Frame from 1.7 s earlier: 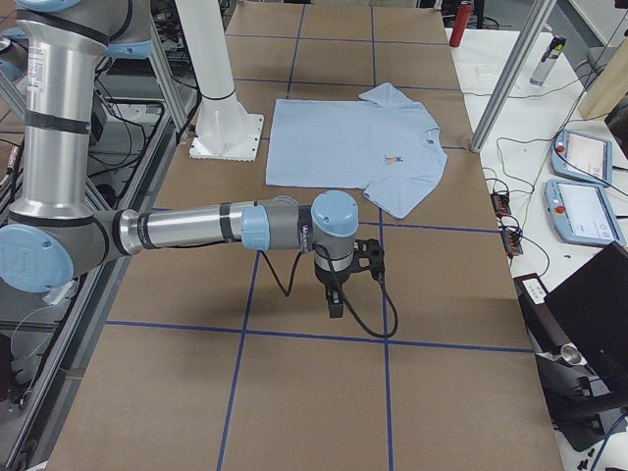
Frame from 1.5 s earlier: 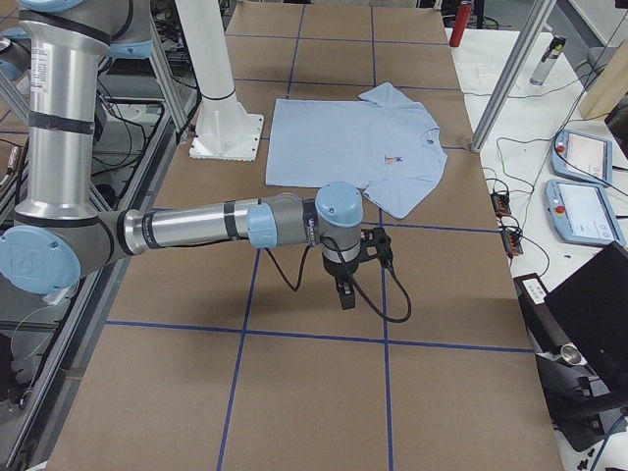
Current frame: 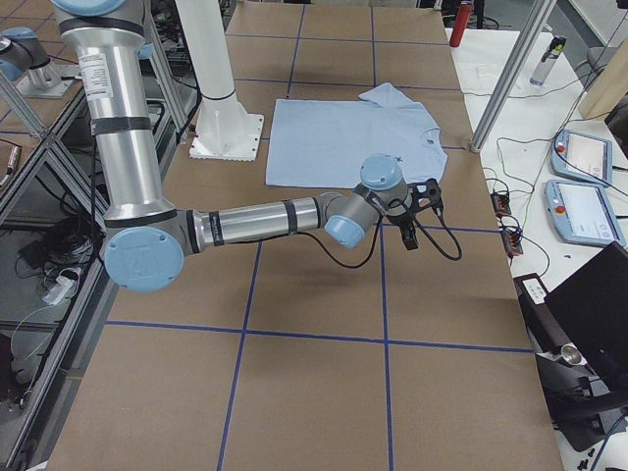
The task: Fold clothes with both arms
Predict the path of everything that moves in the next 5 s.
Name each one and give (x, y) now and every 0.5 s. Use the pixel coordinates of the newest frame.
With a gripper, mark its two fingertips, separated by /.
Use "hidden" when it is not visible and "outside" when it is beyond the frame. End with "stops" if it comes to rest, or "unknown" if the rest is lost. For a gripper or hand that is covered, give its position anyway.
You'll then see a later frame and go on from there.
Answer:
robot's right gripper: (409, 214)/(415, 242) (414, 189)/(414, 212) (403, 202)/(403, 216) (398, 215)/(398, 224) (397, 216)/(397, 223) (399, 215)/(400, 221) (402, 215)/(402, 221) (405, 217)/(405, 219) (408, 213)/(408, 213) (406, 175)/(406, 176) (400, 156)/(400, 156)

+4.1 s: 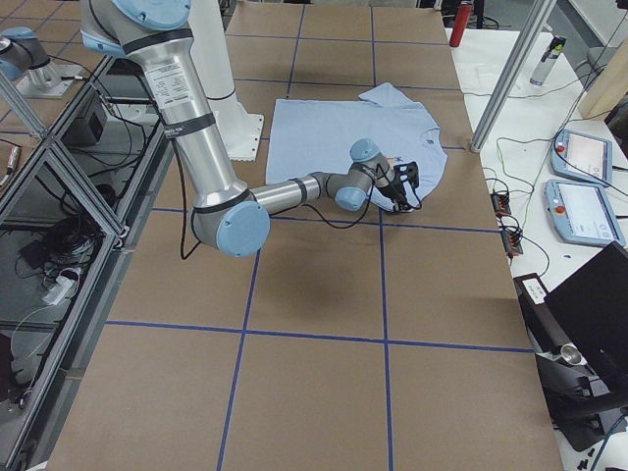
robot's left gripper: outside outside outside outside outside outside (387, 5)/(385, 10) (395, 38)/(396, 41) (390, 71)/(393, 75) (390, 80)/(392, 84) (386, 85)/(388, 89)
robot's right gripper: (408, 206)/(408, 207) (403, 167)/(403, 167) (400, 153)/(400, 153) (400, 147)/(399, 151) (405, 129)/(405, 142) (414, 138)/(422, 156) (425, 174)/(439, 199) (421, 204)/(433, 234) (418, 209)/(430, 240) stops

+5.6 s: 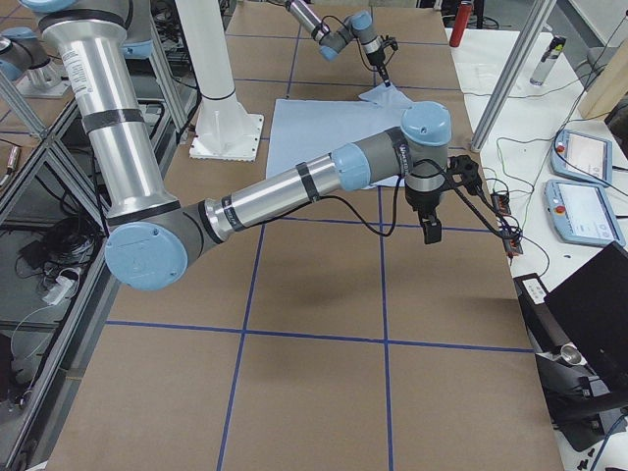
robot's left gripper: (388, 87)/(388, 88) (393, 92)/(393, 92) (393, 102)/(393, 102) (394, 106)/(394, 106) (392, 107)/(393, 109) (388, 100)/(393, 109) (376, 86)/(379, 95) (352, 77)/(352, 84) (321, 77)/(323, 82) (291, 91)/(294, 95) (279, 97)/(282, 102)
robot's right gripper: (418, 211)/(429, 241) (417, 211)/(429, 241) (417, 211)/(429, 241) (417, 211)/(429, 241) (417, 211)/(428, 241) (412, 208)/(424, 238) (391, 175)/(397, 202) (353, 157)/(351, 181) (308, 151)/(300, 173) (293, 148)/(285, 169) (291, 147)/(283, 168)

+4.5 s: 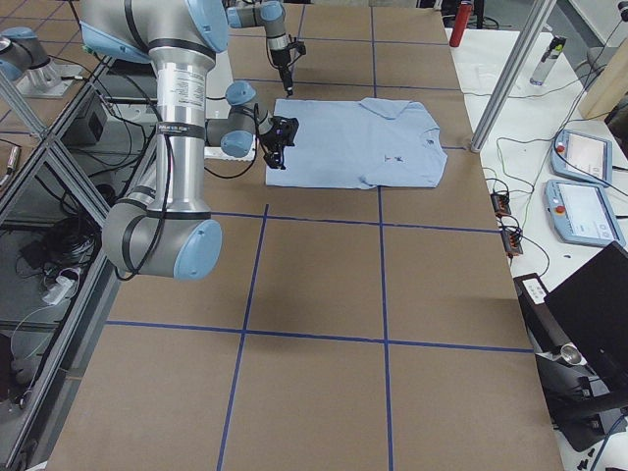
robot's left gripper: (289, 92)/(292, 96) (279, 97)/(282, 102) (278, 99)/(280, 105) stops
robot's right gripper: (293, 148)/(284, 169) (291, 146)/(283, 168) (291, 147)/(283, 168) (291, 147)/(283, 168) (291, 148)/(283, 169) (290, 152)/(282, 172) (283, 166)/(276, 180) (280, 172)/(274, 184) (279, 175)/(274, 185) (275, 175)/(270, 184) (273, 177)/(269, 187)

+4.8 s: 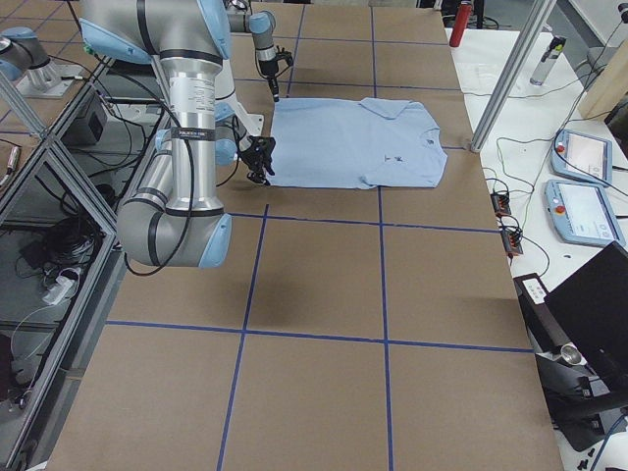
light blue t-shirt: (355, 143) (355, 143) (355, 143) (352, 140) (350, 137) (348, 134) (348, 133) (355, 136) (362, 139) (367, 141) (368, 141)
robot's left gripper: (277, 103)/(277, 103) (277, 103)/(277, 103) (277, 103)/(277, 103) (276, 103)/(276, 103) (270, 78)/(270, 78) (274, 45)/(274, 45) (313, 46)/(313, 46) (356, 56)/(356, 56) (380, 80)/(380, 80) (390, 93)/(390, 93) (391, 95)/(391, 95)
robot's right gripper: (273, 176)/(269, 185) (272, 179)/(268, 189) (271, 182)/(270, 185) (271, 181)/(270, 181) (265, 150)/(264, 151) (269, 123)/(268, 123) (309, 114)/(309, 114) (361, 132)/(361, 132) (387, 152)/(387, 152) (395, 168)/(395, 168) (397, 172)/(397, 172)

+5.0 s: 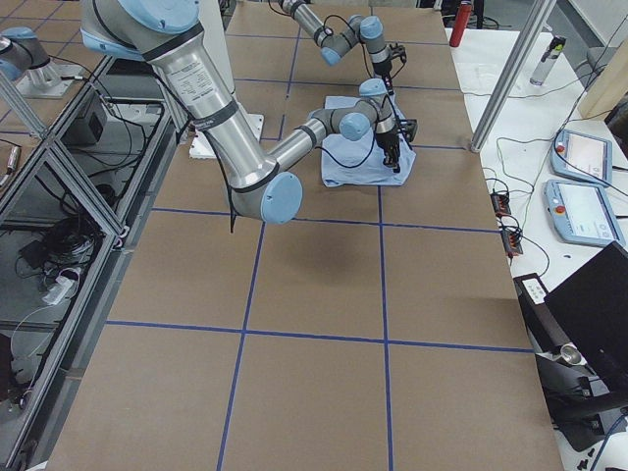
light blue t-shirt: (368, 141) (368, 141) (368, 141) (368, 141) (368, 141) (368, 141) (368, 141) (369, 137) (370, 129) (379, 122) (384, 121)
robot's left gripper: (391, 95)/(391, 95) (390, 95)/(391, 95) (379, 83)/(379, 92) (349, 88)/(348, 97) (336, 94)/(336, 102) (332, 99)/(331, 104) (330, 103)/(330, 104) (331, 98)/(331, 98) (357, 84)/(357, 84) (394, 78)/(394, 78) (412, 77)/(412, 78)
robot's right gripper: (397, 172)/(397, 172) (398, 172)/(397, 174) (399, 159)/(397, 174) (398, 158)/(396, 174) (398, 159)/(396, 175) (397, 160)/(396, 176) (397, 160)/(396, 176) (397, 159)/(396, 176) (397, 159)/(396, 176) (397, 158)/(396, 174) (396, 151)/(395, 168)

